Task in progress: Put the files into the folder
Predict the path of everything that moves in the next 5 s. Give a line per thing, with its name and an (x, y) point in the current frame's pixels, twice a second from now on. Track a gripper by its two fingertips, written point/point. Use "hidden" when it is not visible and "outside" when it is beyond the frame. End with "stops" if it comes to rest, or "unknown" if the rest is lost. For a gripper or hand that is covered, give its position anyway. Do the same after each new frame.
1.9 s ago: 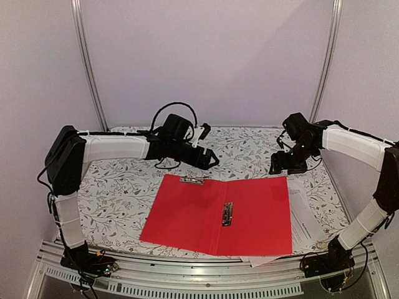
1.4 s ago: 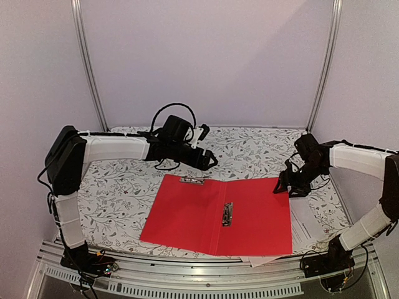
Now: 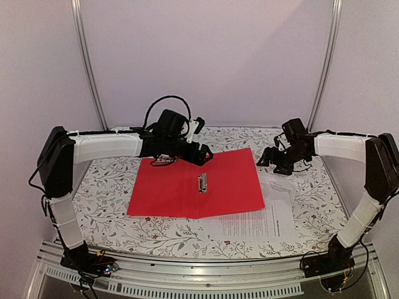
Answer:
stack of printed agreement pages: (249, 212) (249, 212) (249, 212) (246, 211) (242, 211) (242, 211) (242, 211) (241, 211) (240, 209) (241, 209) (254, 203)
left gripper: (213, 156)/(211, 159) (217, 155)/(215, 158) (218, 158)/(216, 161) (218, 159)/(216, 162) (217, 162)/(215, 165) (215, 170)/(213, 173) (206, 206)/(204, 209) (208, 224)/(206, 227) (210, 231)/(209, 234) stops
right gripper: (257, 165)/(274, 172) (273, 193)/(292, 201) (277, 208)/(295, 215) (278, 209)/(288, 212) (277, 203)/(282, 204) (269, 191)/(283, 194) (267, 197)/(282, 199) (265, 196)/(279, 199) (264, 194)/(275, 198) (266, 194)/(273, 196) (272, 184)/(275, 185)

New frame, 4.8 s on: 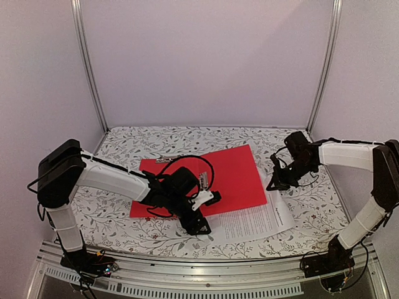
stack of printed agreement pages: (246, 207) (270, 193) (273, 155) (268, 138) (250, 155) (246, 166) (244, 162) (240, 158) (217, 165) (199, 186) (199, 190)
left gripper: (211, 231)/(209, 234) (208, 226)/(206, 228) (202, 158)/(210, 167) (200, 118)/(212, 134) (204, 123)/(211, 146) (224, 164)/(226, 168) (222, 160)/(222, 163) (218, 156)/(217, 158) (199, 164)/(198, 166) (183, 181)/(182, 183) (180, 182)/(180, 185)
right gripper: (266, 189)/(269, 191) (285, 171)/(287, 173) (281, 135)/(284, 137) (273, 118)/(275, 121) (259, 133)/(260, 137) (253, 144)/(254, 146) (250, 146)/(260, 148) (250, 144)/(265, 148) (258, 130)/(273, 137) (245, 155)/(257, 158) (226, 172)/(238, 173)

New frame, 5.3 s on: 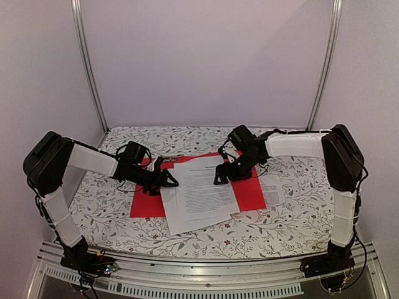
stack of printed agreement pages: (199, 194) (196, 195) (195, 194) (196, 192) (197, 191) (200, 193) (202, 194) (201, 198) (201, 199) (200, 201) (198, 204)
left gripper: (178, 183)/(178, 186) (180, 180)/(179, 183) (180, 178)/(180, 180) (177, 179)/(176, 182) (178, 181)/(177, 183) (182, 185)/(181, 187) (184, 186)/(183, 188) (188, 186)/(187, 188) (186, 179)/(186, 181) (187, 176)/(186, 179) (190, 180)/(189, 182)
right gripper: (214, 184)/(224, 183) (211, 191)/(221, 192) (210, 198)/(218, 199) (211, 184)/(221, 187) (213, 175)/(224, 178) (218, 174)/(228, 177) (215, 174)/(219, 177) (221, 180)/(222, 182) (220, 181)/(221, 184) (217, 182)/(220, 185) (213, 182)/(220, 185)

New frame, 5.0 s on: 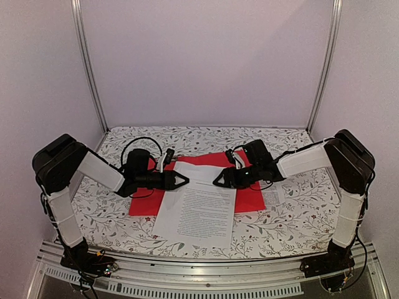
left gripper: (190, 179)/(189, 182) (192, 181)/(192, 184) (192, 181)/(191, 183) (190, 175)/(189, 177) (189, 173)/(188, 176) (189, 175)/(189, 178) (191, 177)/(190, 180) (189, 176)/(188, 179) (185, 178)/(185, 181) (179, 172)/(178, 174) (176, 177)/(175, 180)
right gripper: (213, 183)/(219, 186) (213, 177)/(223, 182) (214, 174)/(226, 181) (215, 177)/(227, 183) (214, 183)/(226, 188) (213, 184)/(224, 190) (211, 184)/(222, 192) (215, 187)/(224, 194) (216, 190)/(226, 197) (218, 200)/(229, 205) (215, 201)/(227, 205)

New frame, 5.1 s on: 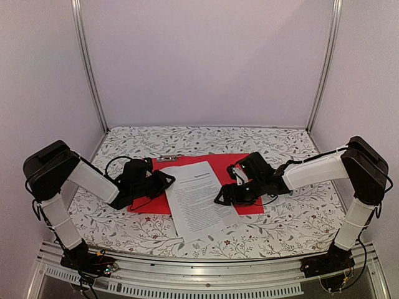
stack of printed agreement pages: (199, 200) (198, 200) (196, 199) (189, 195) (182, 205) (181, 208) stops
left gripper: (176, 178)/(175, 181) (177, 177)/(175, 180) (174, 178)/(173, 180) (173, 171)/(173, 173) (173, 181)/(173, 183) stops
right gripper: (214, 201)/(226, 205) (212, 202)/(225, 206) (212, 204)/(225, 209) (198, 224)/(217, 230) (188, 241)/(207, 245) (185, 245)/(204, 249) (183, 248)/(203, 251) (181, 250)/(202, 253) (180, 251)/(201, 253) (179, 251)/(200, 254) (175, 251)/(197, 255)

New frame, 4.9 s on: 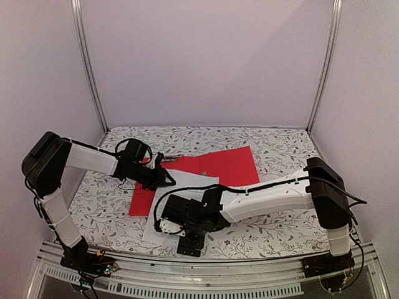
stack of printed agreement pages: (183, 210) (183, 210) (183, 209) (183, 208) (183, 208) (183, 208) (183, 208) (183, 207) (177, 204) (163, 196) (160, 199)
left gripper: (176, 182)/(175, 184) (176, 181)/(176, 184) (176, 182)/(176, 184) (176, 182)/(176, 184) (176, 182)/(176, 184) (176, 182)/(176, 185) (175, 183)/(174, 186) (173, 182)/(172, 184) (166, 178)/(165, 181) (150, 174)/(149, 176) (148, 178)/(147, 180)
right gripper: (177, 252)/(199, 256) (171, 248)/(192, 253) (171, 247)/(192, 252) (171, 246)/(192, 251) (171, 245)/(191, 250) (169, 243)/(189, 249) (175, 233)/(195, 241) (186, 211)/(203, 223) (198, 188)/(212, 203) (206, 170)/(217, 185) (202, 171)/(212, 185)

